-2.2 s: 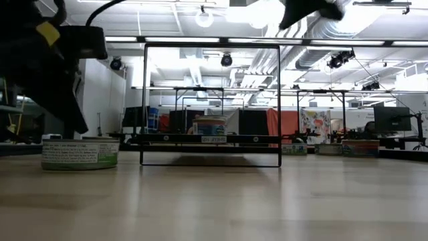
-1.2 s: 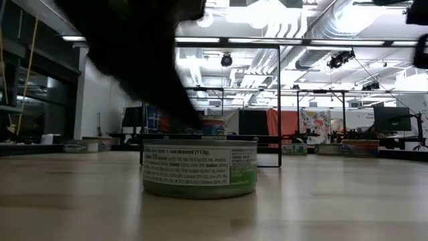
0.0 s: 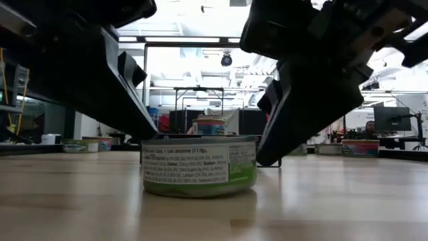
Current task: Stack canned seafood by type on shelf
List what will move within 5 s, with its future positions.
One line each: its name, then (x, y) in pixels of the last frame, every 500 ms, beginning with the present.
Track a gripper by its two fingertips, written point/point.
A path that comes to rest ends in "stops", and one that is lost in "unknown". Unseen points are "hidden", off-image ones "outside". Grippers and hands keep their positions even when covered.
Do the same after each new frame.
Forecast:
green-labeled seafood can: (199, 167) (158, 127) (149, 129) (162, 130) (189, 130) (216, 131) (247, 131) (240, 131) (296, 99) (394, 61) (309, 88)
robot's left gripper: (150, 145)/(150, 145) (116, 171)/(116, 171) (107, 167)/(107, 167) (156, 122)/(156, 122) (144, 82)/(144, 82) (102, 66)/(102, 66) (106, 89)/(106, 89) (110, 97)/(110, 97) (121, 62)/(121, 62) (120, 65)/(120, 65) (115, 45)/(115, 45)
robot's right gripper: (260, 166)/(260, 166) (208, 88)/(208, 88) (229, 83)/(229, 83) (202, 108)/(202, 108) (234, 100)/(234, 100) outside (251, 18)/(253, 60) (251, 105)/(252, 120) (297, 85)/(294, 96) outside (313, 90)/(322, 93)

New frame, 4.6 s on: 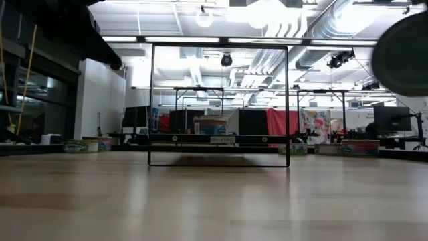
green-labeled seafood can: (416, 54) (283, 96) (221, 88) (220, 104) (216, 105) (216, 105) (217, 105) (215, 108) (214, 110) stops
robot's left gripper: (120, 63)/(120, 63) (118, 44)/(118, 44) (141, 54)/(141, 54) (144, 54)/(144, 54) (146, 57)/(146, 57) (146, 60)/(146, 60) (146, 62)/(146, 62) (147, 62)/(147, 62) (147, 62)/(147, 62) (142, 58)/(142, 58) (150, 52)/(150, 52)
robot's right gripper: outside (283, 89)/(291, 94) (223, 83)/(225, 90) (221, 99)/(224, 106) (216, 101)/(220, 109) (214, 98)/(221, 112) (212, 95)/(221, 109) (214, 100)/(225, 112) (206, 99)/(217, 113) (245, 88)/(259, 100) (341, 125)/(342, 124)

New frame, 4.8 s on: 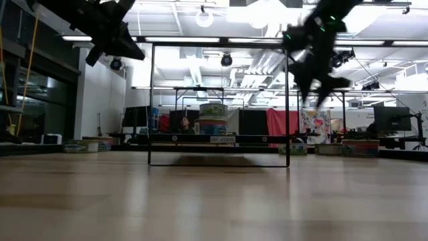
blue and pink seafood can: (98, 144) (98, 144) (98, 144) (98, 144) (98, 144) (98, 144) (96, 145) (92, 146) (61, 148) (23, 152) (23, 164)
blue and pink seafood can: (360, 148) (360, 148) (360, 148) (355, 148) (345, 148) stops
robot's left gripper: (144, 58)/(144, 58) (179, 41)/(179, 41) (187, 6)/(187, 6) (133, 78)/(133, 78) (114, 128)/(114, 128) (107, 136)/(107, 136) (123, 140)/(123, 140) (98, 140)/(98, 140) (66, 138)/(66, 138) (2, 135)/(2, 135) (60, 154)/(60, 154)
robot's right gripper: (307, 109)/(319, 112) (355, 132)/(356, 132) (359, 138)/(359, 138) (344, 139)/(344, 139) (309, 131)/(309, 131) (306, 130)/(306, 130) (302, 120)/(302, 120) (292, 106)/(292, 106) (264, 40)/(264, 40) outside outside

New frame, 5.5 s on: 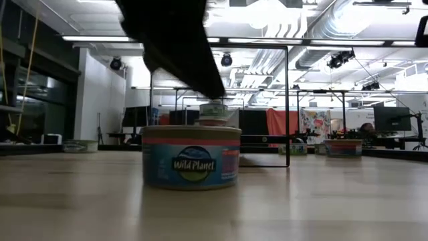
blue and pink seafood can: (191, 157) (193, 157) (193, 157) (192, 157) (191, 157) (191, 157) (175, 135) (171, 131) (175, 133) (187, 133) (194, 132)
robot's left gripper: (216, 95)/(216, 95) (143, 75)/(143, 75) (161, 106)/(161, 106) (141, 115)/(141, 115) (163, 116)/(163, 116) (154, 130)/(154, 130) (146, 137)/(146, 137) (136, 172)/(136, 172) (144, 135)/(144, 135) (209, 90)/(209, 90) (82, 12)/(82, 12)
robot's right gripper: outside (358, 96)/(358, 96) (285, 140)/(285, 140) (261, 137)/(261, 137) (251, 159)/(251, 159) (241, 143)/(241, 143) (197, 62)/(197, 62) (200, 34)/(200, 34) (271, 33)/(271, 33) (306, 29)/(306, 29) (217, 14)/(215, 53)

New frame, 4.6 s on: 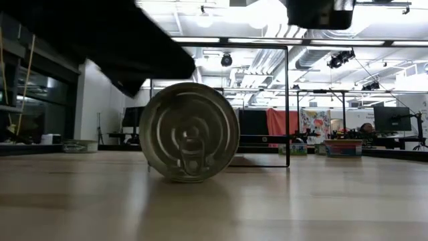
blue and pink seafood can: (189, 133) (195, 132) (202, 132) (208, 131) (223, 116) (237, 100) (252, 85) (231, 95) (213, 104) (211, 106) (211, 107)
robot's left gripper: (192, 72)/(192, 72) (74, 6)/(74, 6) (81, 7)/(81, 7) (106, 25)/(106, 25) (102, 25)/(102, 25) (100, 23)/(100, 23) (139, 34)/(139, 34) (150, 48)/(150, 48) (136, 52)/(136, 52) (131, 48)/(131, 48) (131, 48)/(131, 48)
robot's right gripper: (291, 19)/(292, 22) (217, 36)/(210, 72) (217, 95)/(198, 113) (220, 117)/(206, 122) outside (352, 80)/(362, 86) (252, 78)/(258, 90) (220, 90)/(226, 101) (216, 99)/(223, 109) (215, 96)/(224, 112) (218, 102)/(226, 117)

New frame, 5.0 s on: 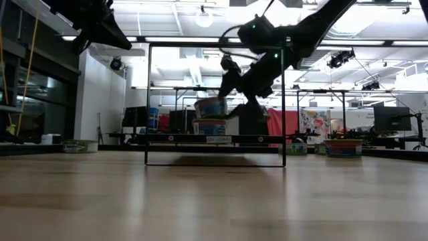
robot's left gripper: (131, 48)/(131, 48) (130, 49)/(130, 49) (127, 40)/(127, 40) (98, 51)/(98, 51) (109, 49)/(109, 49) (126, 19)/(126, 19) (133, 10)/(133, 10) (135, 15)/(135, 15) (135, 15)/(135, 15) (138, 9)/(138, 9) (131, 25)/(131, 25)
robot's right gripper: (218, 103)/(226, 118) (218, 105)/(226, 120) (220, 98)/(233, 112) (275, 86)/(290, 94) (330, 92)/(331, 93) (325, 118)/(325, 118) (326, 131)/(326, 131) (327, 131)/(327, 131) (327, 131)/(327, 131) (324, 131)/(324, 131) (322, 131)/(322, 131)

